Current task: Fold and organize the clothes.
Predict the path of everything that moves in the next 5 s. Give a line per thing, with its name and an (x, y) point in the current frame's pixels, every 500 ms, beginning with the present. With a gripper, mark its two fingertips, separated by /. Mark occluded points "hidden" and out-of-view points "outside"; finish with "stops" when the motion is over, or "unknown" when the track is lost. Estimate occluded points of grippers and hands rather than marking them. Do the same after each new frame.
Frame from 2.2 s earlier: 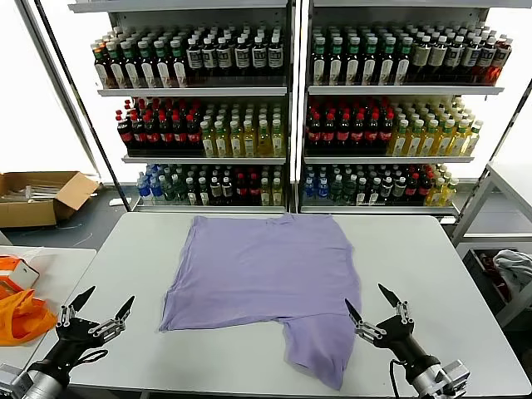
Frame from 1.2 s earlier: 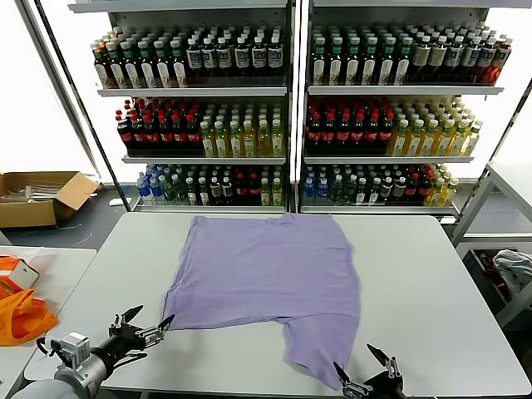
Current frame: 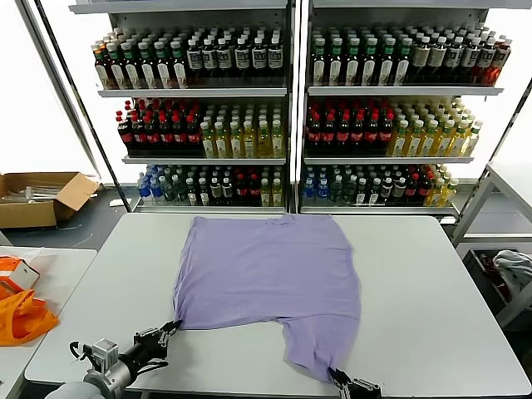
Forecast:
purple T-shirt: (270, 281) (268, 286) (264, 291) (263, 287) (263, 279) (263, 273) (263, 268) (263, 268) (263, 268) (263, 269) (262, 273)
robot's left gripper: (178, 326)/(179, 326) (171, 325)/(173, 325) (164, 327)/(166, 328) (153, 303)/(155, 304) (152, 292)/(154, 292) (164, 276)/(165, 276) (159, 269)/(173, 272) (152, 285)/(180, 291) (156, 293)/(180, 298) (164, 296)/(172, 298) (165, 302)/(167, 303)
robot's right gripper: (331, 365)/(329, 366) (328, 368)/(326, 370) (321, 363)/(318, 364) (332, 315)/(330, 316) (335, 273)/(333, 273) (327, 247)/(325, 248) (338, 247)/(325, 252) (352, 289)/(323, 298) (346, 308)/(327, 312) (340, 310)/(337, 311) (344, 312)/(342, 313)

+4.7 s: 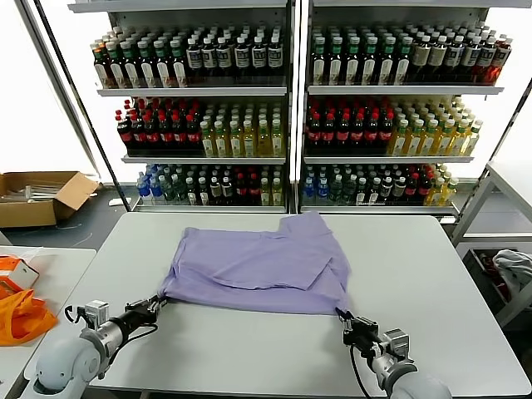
purple T-shirt: (263, 269) (261, 276) (263, 296) (262, 312) stops
robot's left gripper: (166, 298)/(168, 298) (166, 310)/(167, 311) (157, 333)/(159, 333) (134, 343)/(151, 347) (92, 310)/(128, 315) (128, 283)/(156, 288) (154, 268)/(179, 271) (168, 261)/(190, 264) (179, 266)/(188, 268) (182, 263)/(183, 264) (174, 259)/(175, 259)
robot's right gripper: (341, 310)/(339, 311) (346, 318)/(344, 318) (356, 346)/(354, 347) (372, 338)/(355, 344) (391, 280)/(359, 290) (360, 247)/(334, 256) (335, 239)/(312, 245) (323, 242)/(304, 246) (313, 244)/(308, 246) (316, 237)/(314, 237) (324, 235)/(322, 235)

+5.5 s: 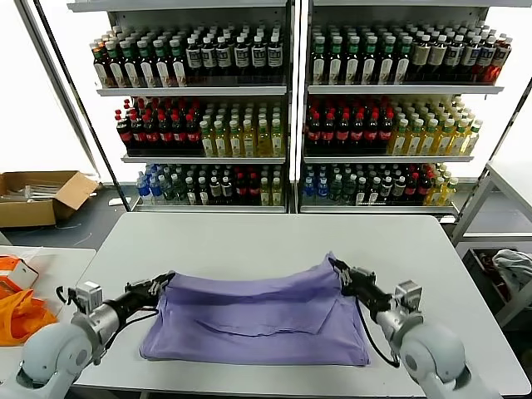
purple T-shirt: (258, 318) (258, 326) (258, 331) (258, 331) (258, 331) (248, 329) (198, 321) (148, 313) (165, 319) (175, 322) (178, 322)
robot's left gripper: (171, 277)/(172, 277) (161, 306)/(162, 307) (144, 301)/(160, 305) (133, 316)/(167, 313) (147, 338)/(169, 334) (157, 336)/(160, 336) (87, 307)/(89, 306) (46, 263)/(48, 263) (114, 272)/(116, 272) (173, 299)/(175, 300) (210, 310)/(213, 311)
robot's right gripper: (333, 268)/(331, 269) (338, 308)/(335, 309) (366, 297)/(345, 304) (402, 300)/(364, 310) (415, 291)/(376, 299) (412, 287)/(373, 293) (409, 283)/(370, 289) (413, 282)/(375, 287) (417, 281)/(379, 285) stops

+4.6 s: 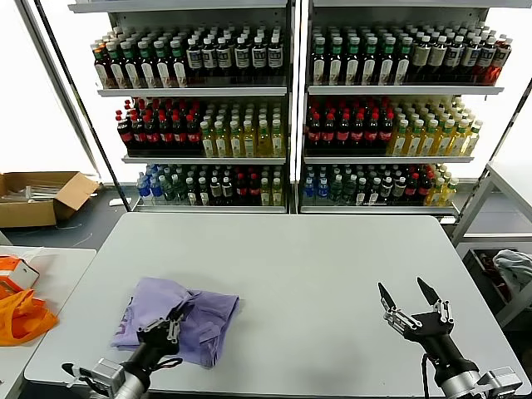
purple T-shirt: (176, 322) (178, 322) (179, 323) (179, 323) (180, 323) (178, 324) (160, 322) (66, 303) (95, 306) (167, 315) (204, 318)
robot's left gripper: (183, 303)/(185, 303) (210, 311)/(217, 313) (177, 293)/(206, 301) (115, 281)/(150, 281) (128, 304)/(159, 299) (133, 313)/(155, 309) (117, 304)/(121, 303) (31, 273)/(34, 272) (92, 282)/(95, 282) (208, 305)/(210, 304) (247, 296)/(256, 288)
robot's right gripper: (417, 281)/(379, 286) (417, 283)/(379, 288) (414, 282)/(376, 287) (408, 282)/(370, 288) (411, 281)/(373, 287) (409, 279)/(371, 286) (411, 277)/(373, 283) (410, 276)/(372, 283) (414, 278)/(376, 284) (413, 285)/(375, 291) (389, 293)/(353, 300)

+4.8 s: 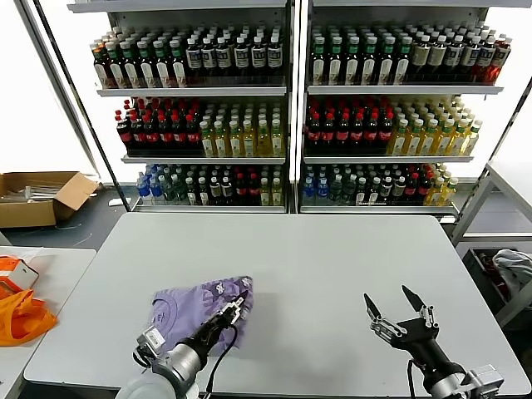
purple T-shirt: (202, 316) (207, 321) (209, 323) (214, 323) (246, 320) (285, 315) stops
robot's left gripper: (238, 298)/(244, 294) (229, 281)/(242, 270) (188, 265)/(209, 256) (188, 271)/(209, 264) (186, 274)/(208, 266) (187, 275)/(208, 267) (187, 276)/(208, 267) (185, 278)/(206, 270) (178, 276)/(201, 269) (119, 273)/(152, 270) (90, 276)/(131, 278)
robot's right gripper: (402, 289)/(365, 296) (347, 303)/(315, 310) (272, 317)/(245, 325) (254, 320)/(244, 324) (293, 321)/(291, 322) (340, 300)/(332, 305) (334, 277)/(307, 288) (317, 290)/(287, 298) (314, 260)/(281, 269) (381, 264)/(346, 270) (399, 273)/(363, 278)

